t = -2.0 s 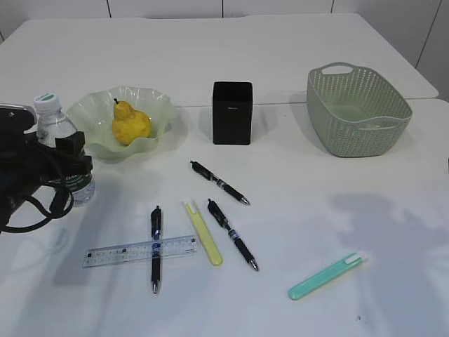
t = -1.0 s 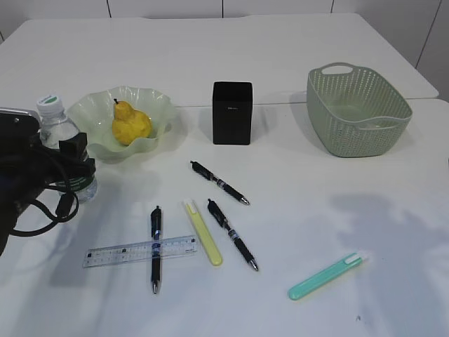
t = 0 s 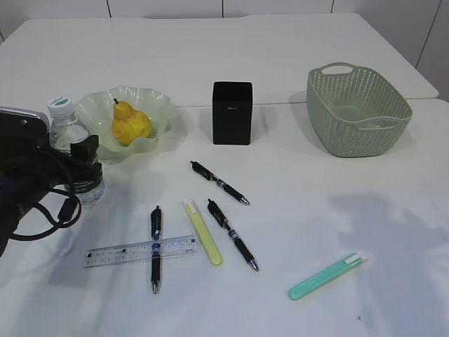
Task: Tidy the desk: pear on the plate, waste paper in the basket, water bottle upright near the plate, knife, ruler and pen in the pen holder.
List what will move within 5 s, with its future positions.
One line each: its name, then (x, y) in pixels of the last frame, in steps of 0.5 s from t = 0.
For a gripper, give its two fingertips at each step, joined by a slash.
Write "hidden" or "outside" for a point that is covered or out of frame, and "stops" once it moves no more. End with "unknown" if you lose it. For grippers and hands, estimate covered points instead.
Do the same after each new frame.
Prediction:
robot's left gripper: (72, 137)/(99, 141) (66, 138)/(97, 141) (64, 138)/(99, 141) (59, 131)/(98, 134) (50, 104)/(90, 107) (45, 96)/(86, 104) (34, 83)/(77, 93) (1, 84)/(46, 87) outside/(22, 87) outside outside

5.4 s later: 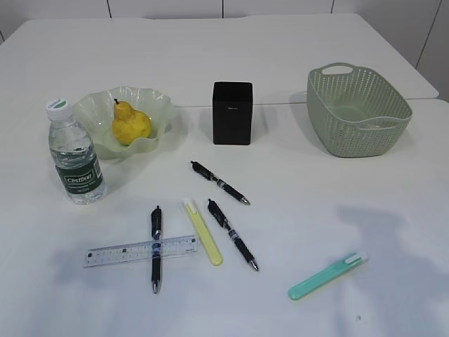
robot's right gripper: outside (430, 223)/outside (378, 207)/(419, 235) (353, 226)/(389, 258) (347, 243)/(381, 275) (334, 235)/(368, 265) (344, 249)/(379, 278) (325, 240)/(358, 268) (320, 245)/(352, 273) (321, 248)/(354, 275) (322, 253)/(355, 281)

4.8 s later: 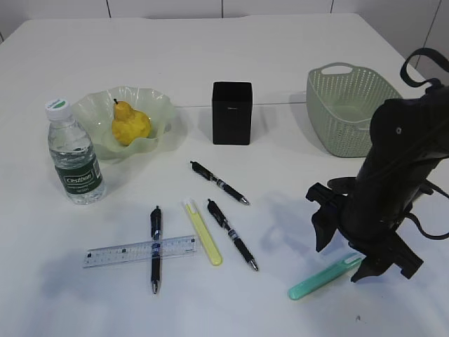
teal utility knife: (327, 276) (327, 276) (327, 276) (327, 276) (327, 278) (328, 278) (328, 278) (329, 281) (330, 284) (338, 282) (339, 257)
robot's right gripper: (321, 252)/(354, 279) (324, 257)/(358, 284) (327, 265)/(361, 291) (328, 265)/(362, 291) (329, 272)/(364, 298) (326, 267)/(360, 293) (326, 268)/(361, 294) (333, 273)/(354, 289) (335, 274)/(349, 284) (338, 269)/(351, 275) (339, 265)/(352, 268)

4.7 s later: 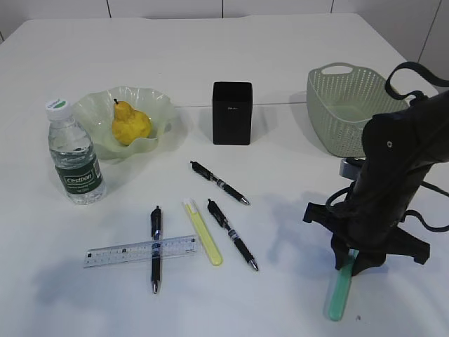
teal utility knife: (344, 280) (336, 238) (304, 136) (295, 84) (276, 63) (250, 31) (242, 28) (237, 47) (235, 65) (236, 77) (236, 83)
robot's right gripper: (340, 267)/(353, 272) (329, 235)/(342, 236) (296, 130)/(307, 130) (286, 67)/(296, 65) (268, 65)/(278, 61) (244, 22)/(254, 18) (236, 22)/(245, 19) (231, 42)/(239, 39) (229, 58)/(237, 56) (232, 74)/(240, 71) (233, 74)/(241, 71)

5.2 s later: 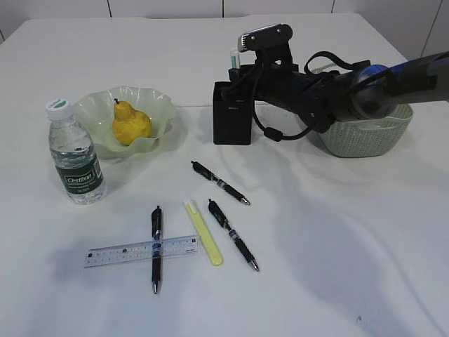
teal utility knife: (236, 83) (227, 105) (227, 105) (227, 105) (227, 105) (227, 105) (227, 105) (227, 105) (227, 105) hidden hidden
robot's right gripper: (233, 75)/(241, 72) (232, 79)/(245, 75) (236, 76)/(248, 72) (246, 59)/(259, 56) (265, 47)/(280, 44) (264, 59)/(279, 57) (259, 88)/(276, 88) (242, 95)/(260, 97) (228, 98)/(251, 100) (215, 150)/(241, 150) (204, 175)/(229, 175)

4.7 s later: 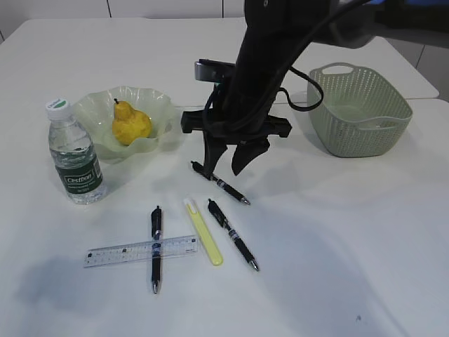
robot's right gripper: (208, 169)/(233, 169) (202, 172)/(226, 172) (196, 172)/(220, 168) (192, 190)/(215, 184) (179, 203)/(201, 195) (179, 209)/(201, 200) (179, 212)/(201, 203) (182, 222)/(204, 213) (185, 227)/(207, 218) (189, 226)/(211, 216) (193, 221)/(202, 217)

